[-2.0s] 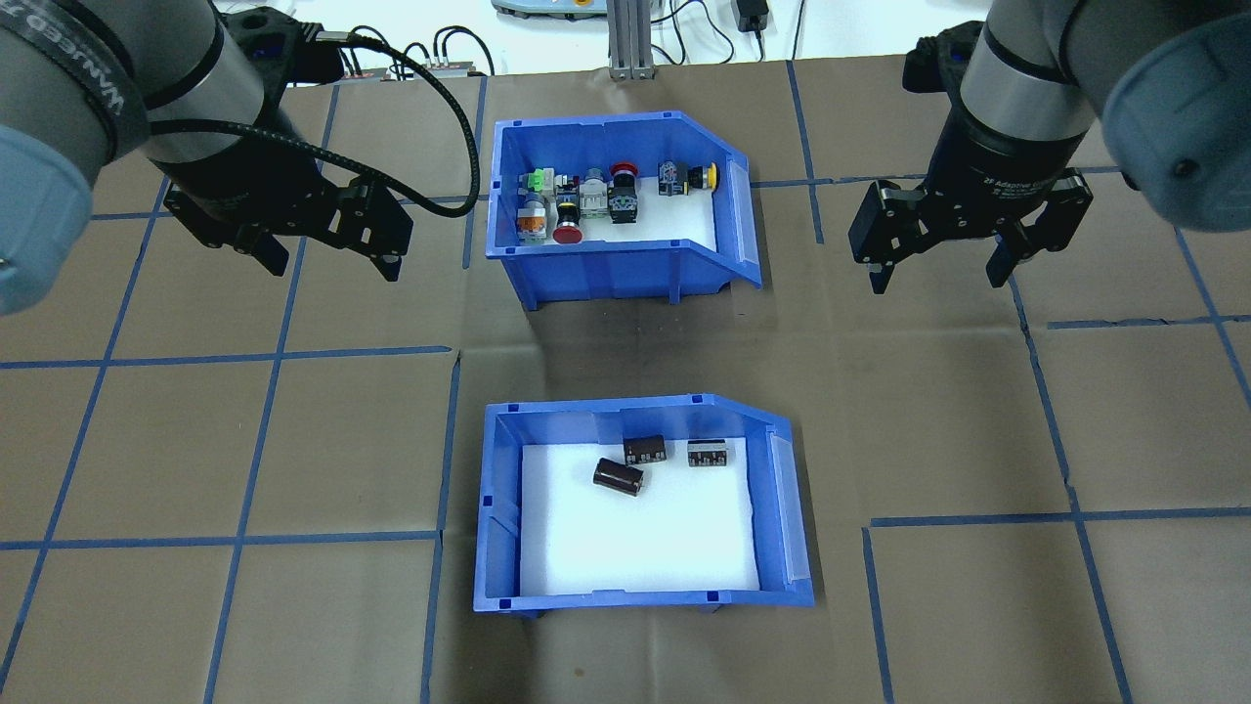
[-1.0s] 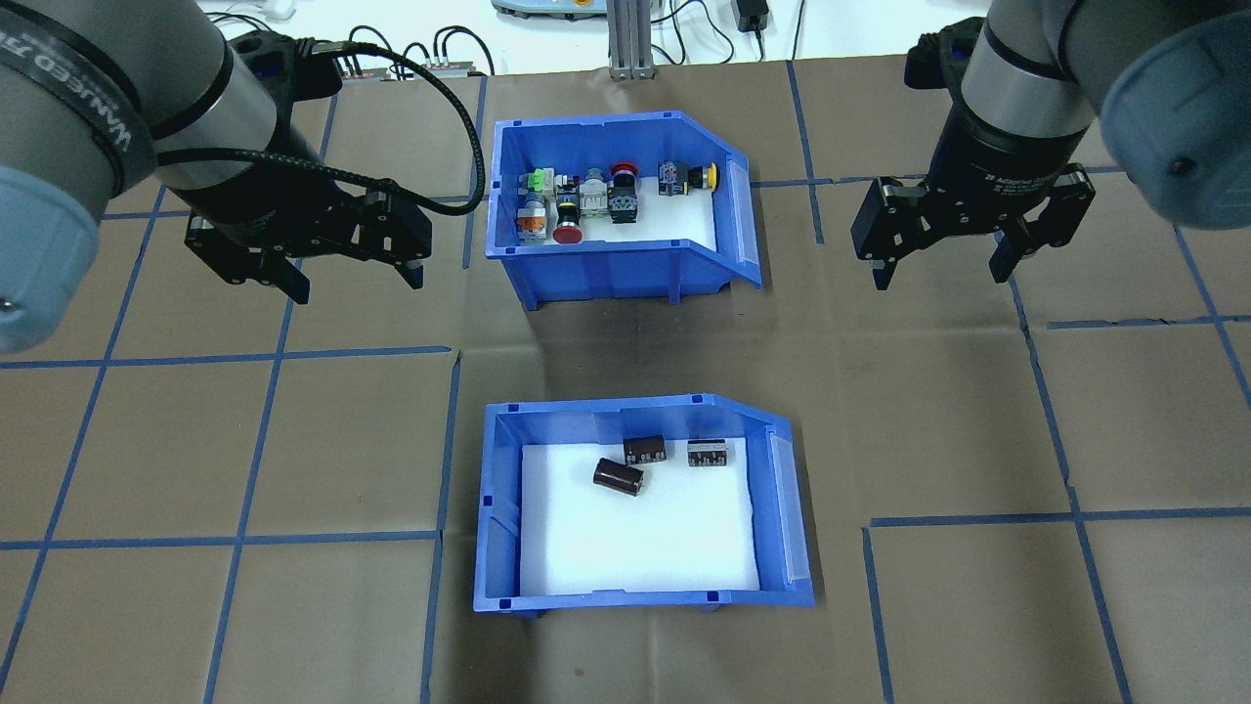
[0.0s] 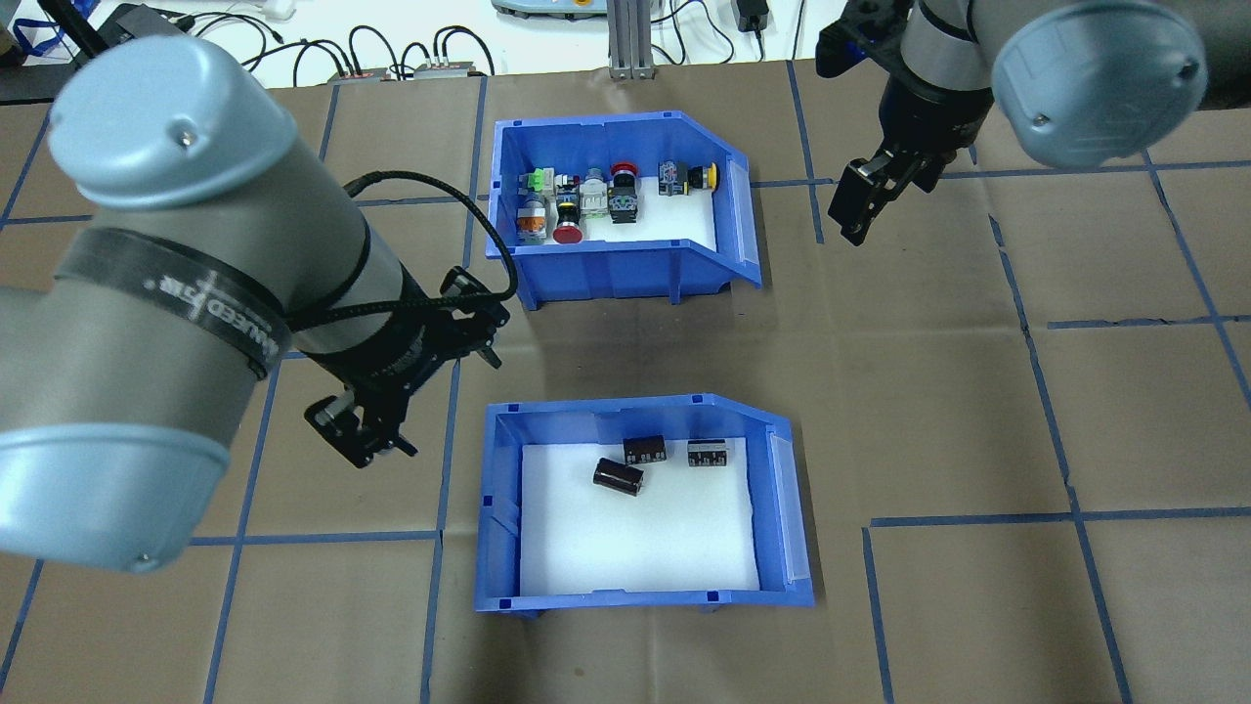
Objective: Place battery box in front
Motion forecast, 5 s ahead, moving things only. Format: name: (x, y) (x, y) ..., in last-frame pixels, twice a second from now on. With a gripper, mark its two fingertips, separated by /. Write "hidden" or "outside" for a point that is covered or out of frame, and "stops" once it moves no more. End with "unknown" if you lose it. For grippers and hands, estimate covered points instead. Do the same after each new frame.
blue bin with black batteries: (641, 503) (641, 503) (641, 503) (641, 503) (641, 503) (641, 503) (641, 501) (642, 489) (612, 437) (527, 349) (470, 271)
blue bin with colorful push buttons: (622, 207) (622, 207) (622, 207) (622, 207) (622, 207) (622, 207) (623, 203) (630, 183) (715, 146) (834, 125) (936, 139)
robot's left gripper: (403, 438)/(483, 363) (480, 560)/(523, 461) (554, 622)/(573, 519) (579, 641)/(592, 543) (583, 645)/(594, 552) (593, 632)/(600, 551) (613, 585)/(613, 579) (610, 584)/(610, 584) (584, 538)/(584, 538) (506, 453)/(506, 453) (435, 360)/(435, 360)
robot's right gripper: (853, 237)/(921, 189) (778, 186)/(809, 122) (661, 177)/(675, 112) (605, 223)/(606, 160) (584, 270)/(585, 211) (591, 278)/(591, 246) (597, 254)/(598, 249) (607, 219)/(607, 215) (687, 175)/(687, 170) (809, 162)/(808, 157) (929, 171)/(928, 167)

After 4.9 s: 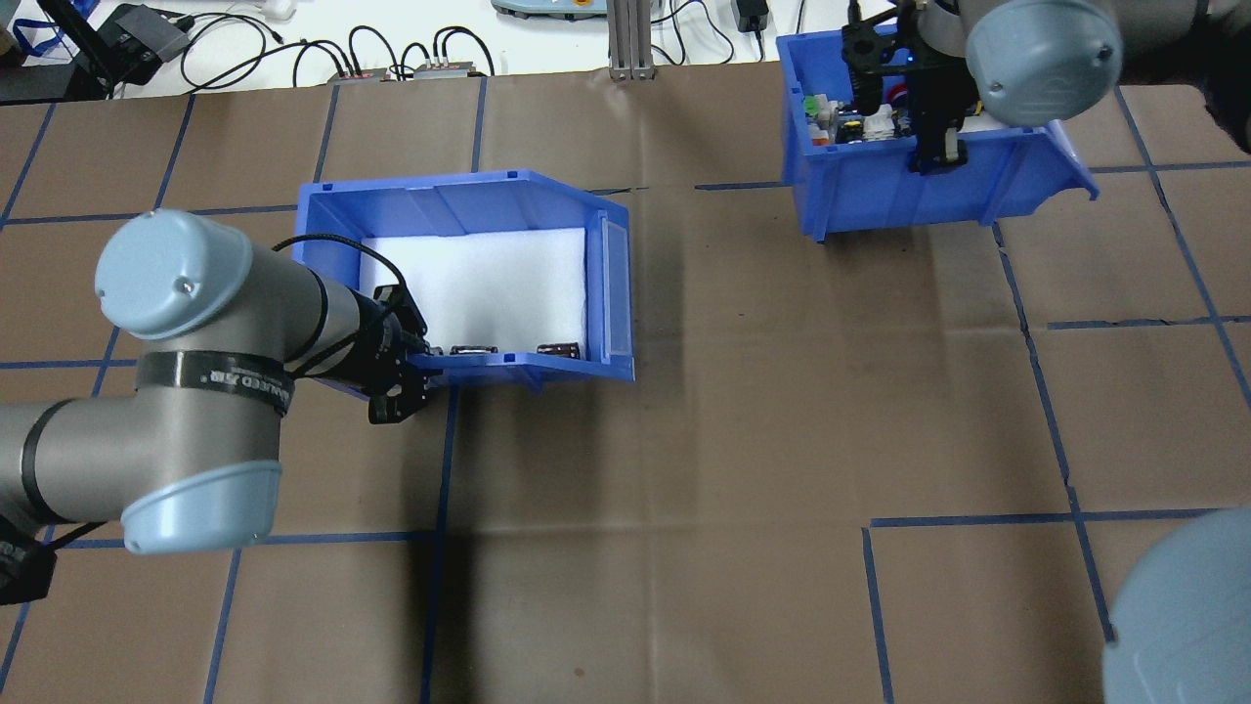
blue bin with black batteries: (467, 278) (487, 221) (568, 181) (636, 184) (669, 188) (651, 197) (638, 199) stops
blue bin with colorful push buttons: (928, 133) (989, 183) (993, 254) (989, 291) (984, 326) (977, 360) (960, 388) (919, 412) (859, 417) (794, 417) (747, 427)
robot's left gripper: (440, 372)/(440, 372) (454, 297)/(454, 297) (540, 255)/(540, 255) (621, 242)/(621, 242) (641, 256)/(641, 255) (633, 280)/(628, 224) (588, 266)/(592, 201) (548, 263)/(566, 195) (443, 264)/(491, 199) (320, 275)/(406, 225) (291, 282)/(398, 270)
robot's right gripper: (916, 170)/(915, 165) (997, 218)/(996, 213) (1004, 304)/(1002, 299) (1010, 353)/(1008, 347) (1011, 390)/(1009, 384) (1006, 428)/(1004, 422) (976, 464)/(975, 457) (915, 502)/(914, 494) (854, 499)/(853, 491) (792, 496)/(791, 488) (731, 506)/(731, 498)

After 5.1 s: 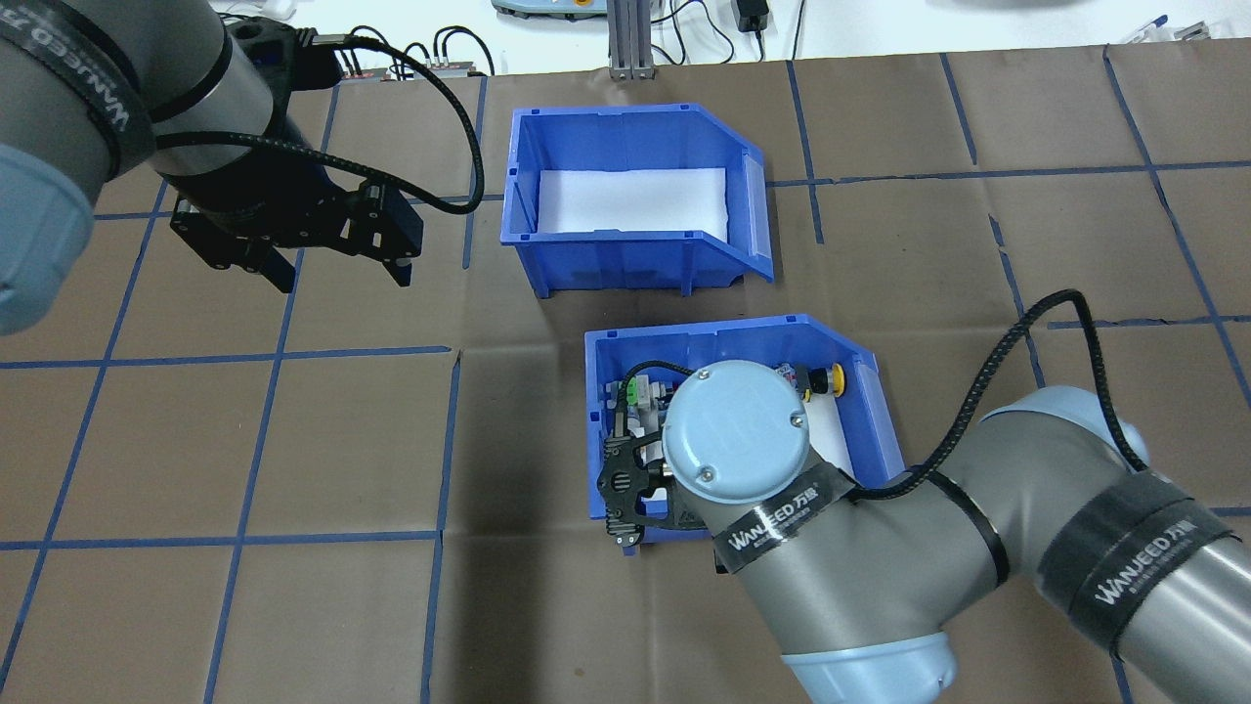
blue bin with colorful push buttons: (739, 428) (720, 435) stops
robot's left gripper: (296, 282)/(403, 277) (293, 277)/(398, 290) (283, 285)/(388, 298) (285, 273)/(388, 284) stops
robot's right gripper: (724, 509)/(724, 501) (698, 552)/(693, 481) (690, 555)/(684, 465) (733, 508)/(733, 415) (806, 423)/(824, 334) (874, 337)/(919, 260) (870, 251)/(950, 203) (883, 223)/(982, 213) (898, 218)/(1006, 221) (870, 227)/(977, 227) (863, 231)/(969, 231)

